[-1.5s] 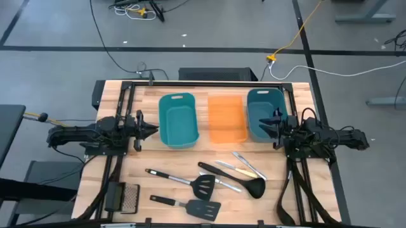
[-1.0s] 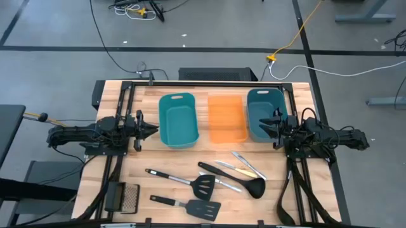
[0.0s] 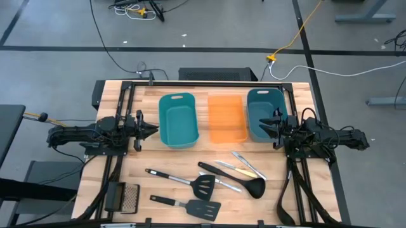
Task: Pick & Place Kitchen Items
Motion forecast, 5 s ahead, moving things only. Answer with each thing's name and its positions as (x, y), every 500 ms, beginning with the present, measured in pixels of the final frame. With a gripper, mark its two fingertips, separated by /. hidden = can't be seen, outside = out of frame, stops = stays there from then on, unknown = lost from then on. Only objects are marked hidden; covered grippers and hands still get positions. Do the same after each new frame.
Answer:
robot's left gripper: (159, 128)/(159, 130) (159, 128)/(159, 130) (159, 128)/(159, 130) (159, 128)/(159, 130) (159, 128)/(159, 130) (155, 122)/(155, 123) (167, 126)/(167, 126) (172, 152)/(172, 153) (179, 178)/(178, 185) (184, 196)/(180, 207) (184, 200)/(180, 212)

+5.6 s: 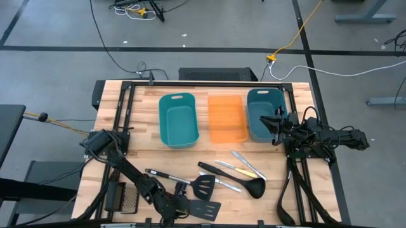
gray spatula with black and red handle: (190, 207) (187, 208) (181, 196) (176, 150) (170, 104) (167, 92) (166, 89) (165, 87) (166, 92) (168, 98) (173, 104)
robot's left gripper: (190, 204)/(186, 215) (182, 213)/(181, 215) (180, 201)/(179, 201) (177, 150)/(177, 150) (168, 95)/(168, 96) (165, 81)/(165, 81) (165, 81)/(165, 81) (161, 84)/(161, 84) (164, 88)/(164, 88) (164, 95)/(164, 95) (171, 101)/(171, 101)

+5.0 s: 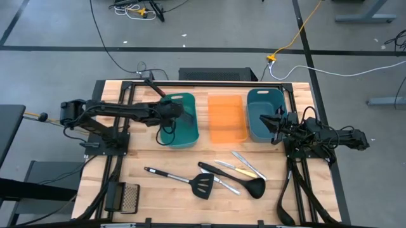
gray spatula with black and red handle: (173, 104) (174, 105) (175, 108) (175, 110) (178, 114) stops
robot's left gripper: (171, 101)/(171, 101) (172, 103)/(172, 103) (172, 104)/(172, 103) (174, 106)/(173, 106) (175, 98)/(172, 99) (163, 93)/(162, 94) (138, 97)/(138, 97) (159, 118)/(159, 118) (162, 128)/(162, 128) (162, 125)/(162, 126) (162, 121)/(162, 122)
robot's right gripper: (260, 117)/(261, 115) (260, 117)/(260, 115) (260, 117)/(260, 115) (260, 117)/(260, 115) (260, 117)/(260, 115) (261, 117)/(261, 115) (262, 117)/(262, 115) (261, 118)/(262, 116) (261, 118)/(261, 116) (263, 119)/(263, 118) (244, 128)/(244, 127)

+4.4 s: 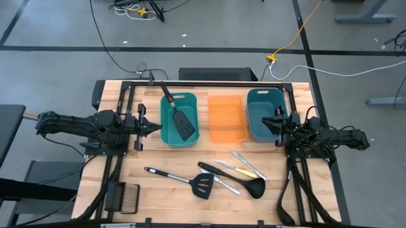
black ladle: (237, 180) (237, 180) (237, 180) (237, 180) (237, 180) (237, 180) (237, 178) (244, 168) (246, 150) (259, 121) (264, 110)
robot's right gripper: (263, 120)/(263, 118) (249, 124)/(249, 124) (230, 154)/(231, 147) (225, 174)/(226, 165) (222, 179)/(224, 170) (222, 178)/(224, 172) (224, 177)/(225, 174) (231, 165)/(232, 162) (234, 148)/(235, 145) (255, 106)/(257, 103) (257, 99)/(260, 97)

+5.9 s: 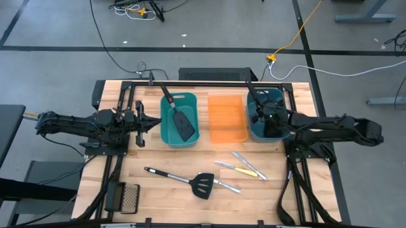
robot's right gripper: (255, 103)/(258, 101) (253, 105)/(258, 102) (251, 101)/(261, 95) (247, 107)/(251, 99) (249, 135)/(250, 129) (246, 157)/(246, 150) (247, 172)/(247, 164) (245, 173)/(246, 165) (246, 177)/(246, 171) (246, 177)/(246, 172) (245, 173)/(245, 170)

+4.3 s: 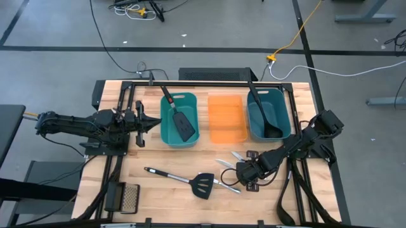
yellow-handled knife: (237, 168) (236, 164) (236, 159) (240, 148) (249, 134) (248, 116) (228, 103) (226, 108) (226, 116) (225, 118) (225, 120)
robot's right gripper: (246, 177)/(246, 172) (246, 175)/(246, 172) (243, 164)/(243, 160) (245, 150)/(245, 147) (250, 141)/(250, 138) (249, 124)/(250, 121) (233, 114)/(235, 112) (229, 123)/(231, 122) (230, 126)/(232, 125) (228, 127)/(230, 125) (223, 122)/(227, 118)

